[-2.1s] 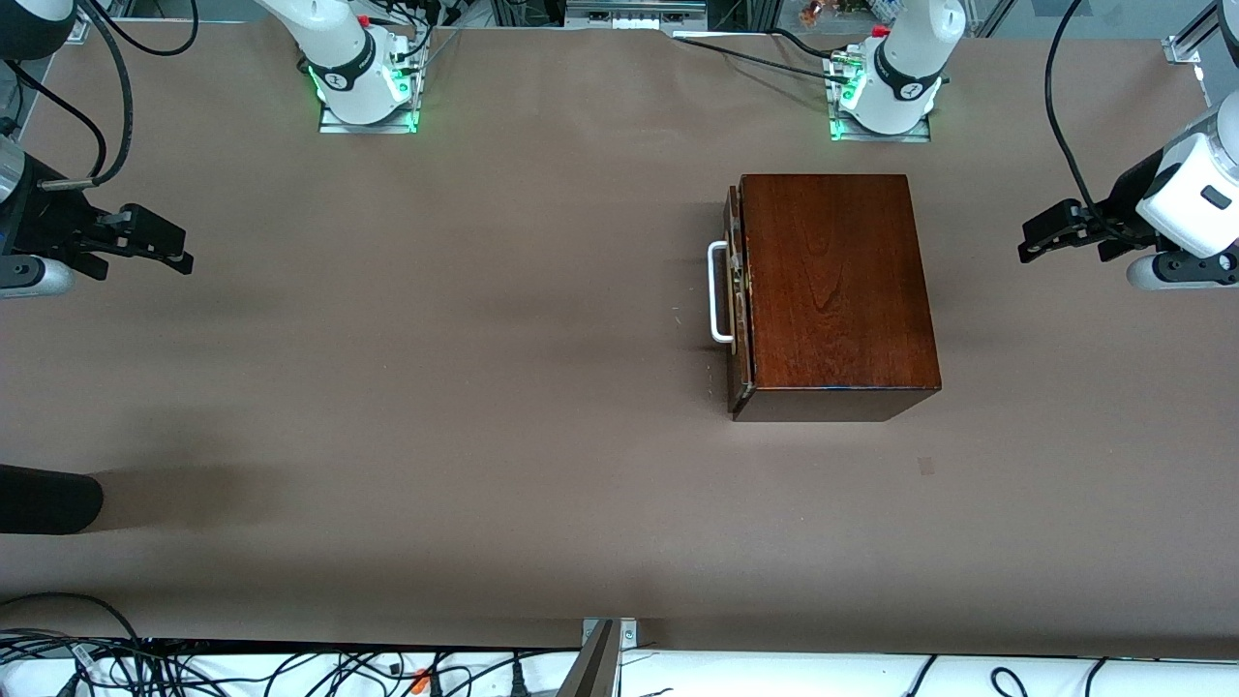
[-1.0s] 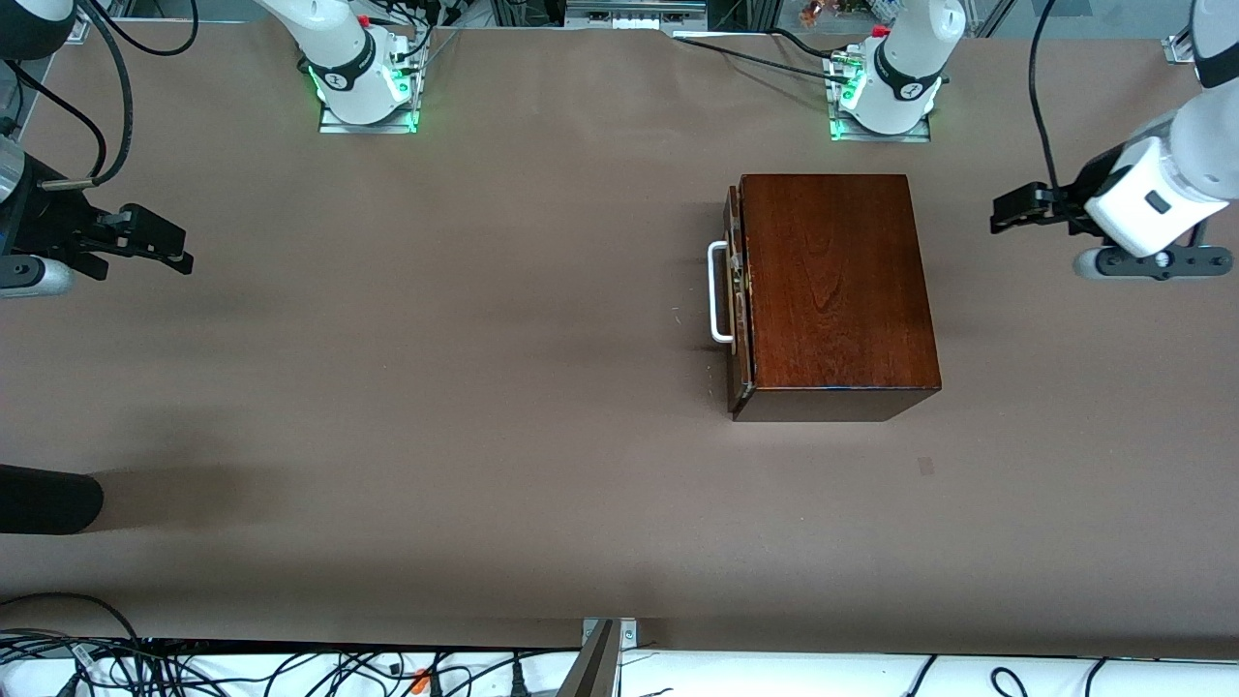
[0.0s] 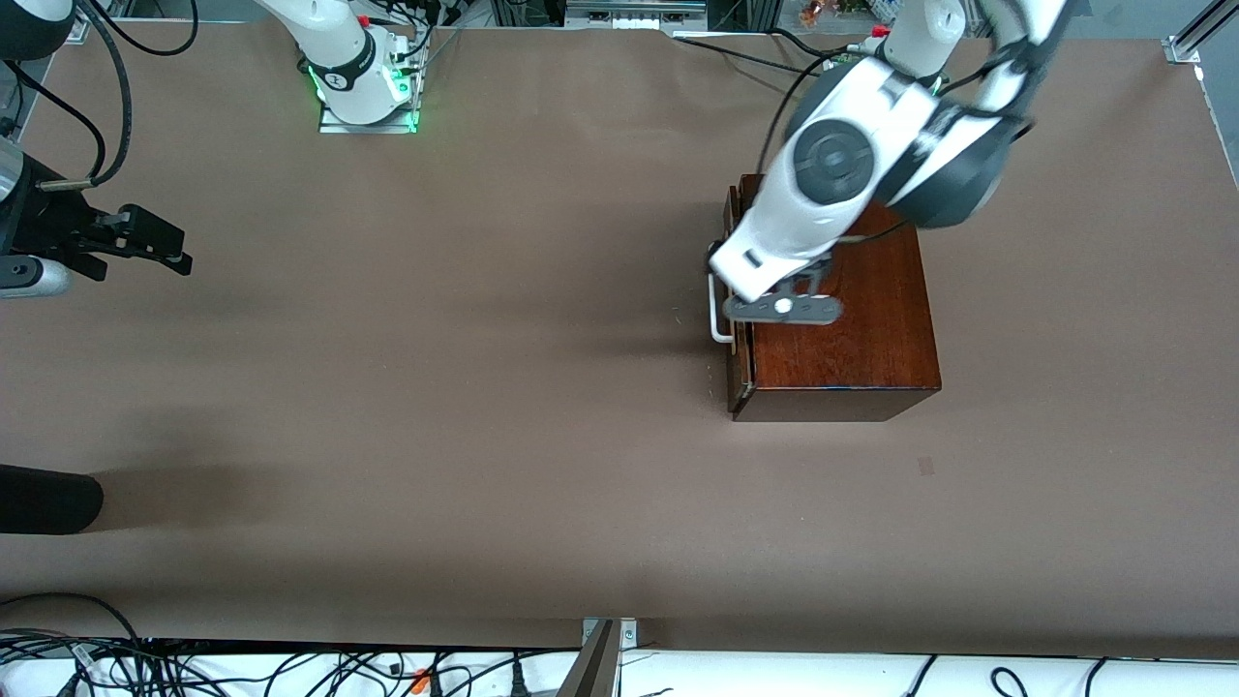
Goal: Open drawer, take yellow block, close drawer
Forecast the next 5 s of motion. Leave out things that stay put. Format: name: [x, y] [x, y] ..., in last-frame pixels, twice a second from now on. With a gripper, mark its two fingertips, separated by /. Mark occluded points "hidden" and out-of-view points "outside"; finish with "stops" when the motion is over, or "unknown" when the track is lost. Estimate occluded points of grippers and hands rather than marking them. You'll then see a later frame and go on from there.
wooden drawer with white handle: [817, 290] [817, 290] [817, 290] [817, 290] [817, 290] [813, 290] [805, 290] [791, 290] [780, 290] stops
robot's left gripper: [725, 275]/[788, 277] [650, 300]/[710, 300] [665, 304]/[720, 304] [671, 302]/[724, 301] [671, 299]/[724, 298] [659, 304]/[712, 304] [646, 304]/[700, 304] [632, 301]/[685, 302] [622, 300]/[676, 301] stops

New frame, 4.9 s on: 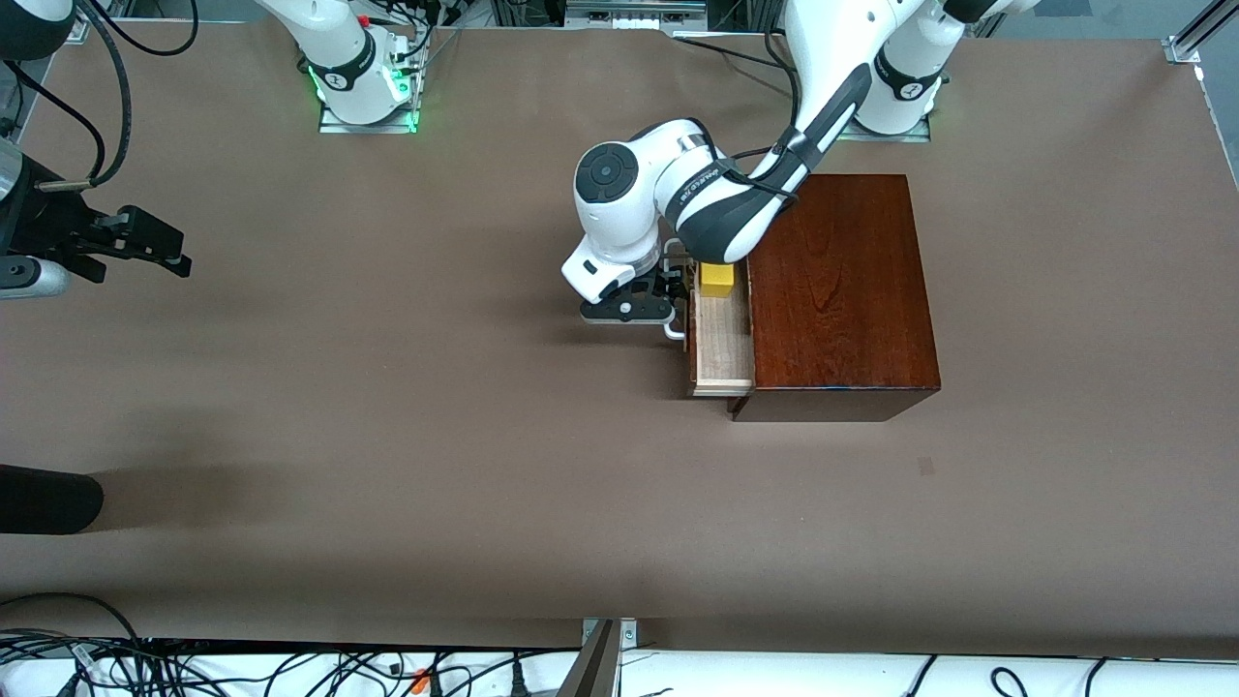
robot's left gripper: [613, 300]/[667, 301] [614, 300]/[667, 299] [613, 297]/[666, 296] [598, 270]/[651, 270] [640, 265]/[702, 264] [785, 273]/[862, 279] [927, 265]/[1005, 283] [999, 248]/[1073, 261] [999, 272]/[1074, 284] [1035, 282]/[1110, 289] [1023, 278]/[1099, 287]
robot's right gripper: [106, 274]/[184, 269] [106, 274]/[184, 269] [106, 274]/[184, 269] [106, 274]/[184, 270] [106, 274]/[184, 270] [106, 279]/[184, 274] [206, 279]/[281, 262] [371, 249]/[438, 211] [581, 245]/[617, 194] [689, 285]/[703, 237] [698, 304]/[702, 257]

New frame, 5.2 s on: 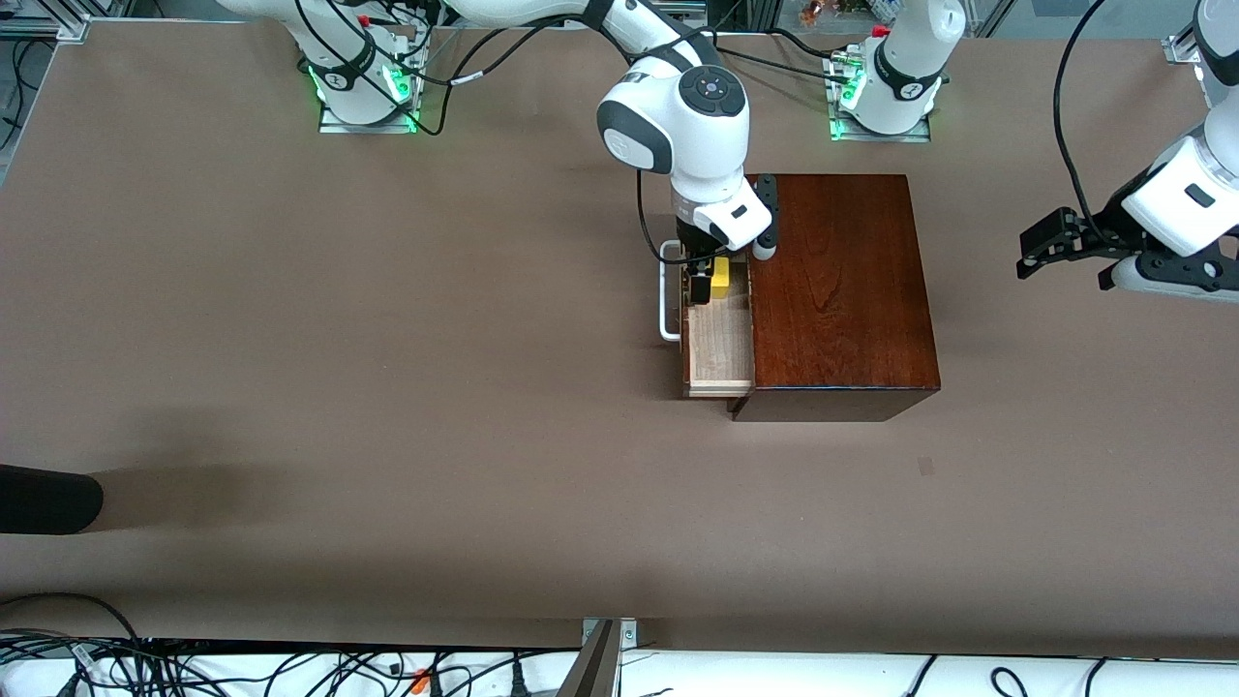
yellow block: [712, 277] [712, 277] [711, 276] [687, 271] [651, 266] [564, 285] [415, 333] [283, 375] [310, 370] [335, 377] [336, 388]
robot's left gripper: [1021, 272]/[1097, 282] [1020, 269]/[1097, 279] [1020, 269]/[1097, 279] [1020, 269]/[1097, 279] [1020, 269]/[1097, 279] [1019, 269]/[1096, 279] [1018, 269]/[1095, 279] [942, 238]/[1013, 267] [760, 199]/[804, 250] [644, 223]/[662, 283] [628, 257]/[623, 311]
robot's right gripper: [699, 302]/[702, 256] [702, 298]/[704, 253] [703, 290]/[704, 264] [702, 281]/[706, 254] [683, 249]/[695, 220] [537, 321]/[564, 289] [348, 380]/[383, 351] [260, 374]/[296, 355] [294, 366]/[328, 358] [321, 370]/[352, 365] [325, 388]/[354, 384]

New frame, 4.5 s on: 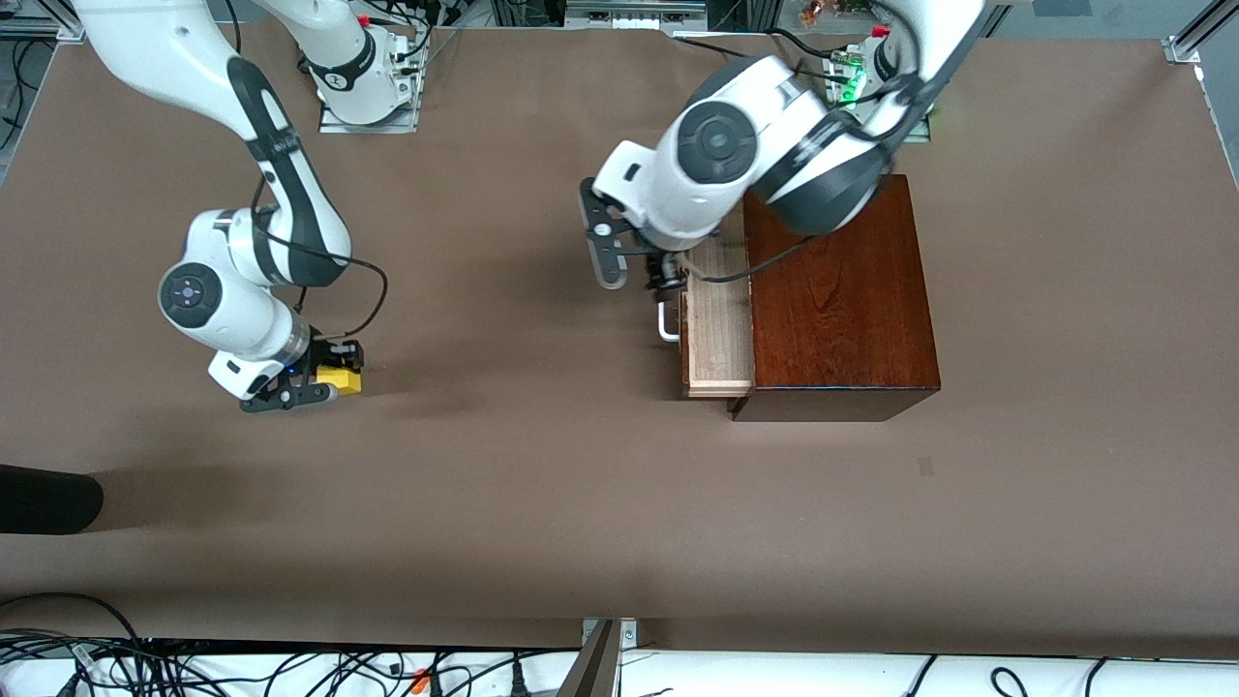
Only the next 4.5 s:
wooden drawer with white handle: [767, 290] [767, 290] [774, 290] [800, 290] [816, 290] [826, 290] stops
robot's left gripper: [638, 226]/[653, 285] [628, 259]/[622, 312] [649, 270]/[641, 321] [683, 272]/[679, 324] [709, 280]/[707, 333] [713, 281]/[712, 334] [695, 278]/[701, 334] [756, 244]/[796, 299] [927, 268]/[1002, 306] [1029, 258]/[1111, 262]
robot's right gripper: [323, 373]/[353, 369] [323, 389]/[353, 386] [311, 400]/[348, 395] [244, 368]/[304, 358] [167, 288]/[239, 275] [151, 265]/[226, 254] [150, 267]/[225, 258] stops

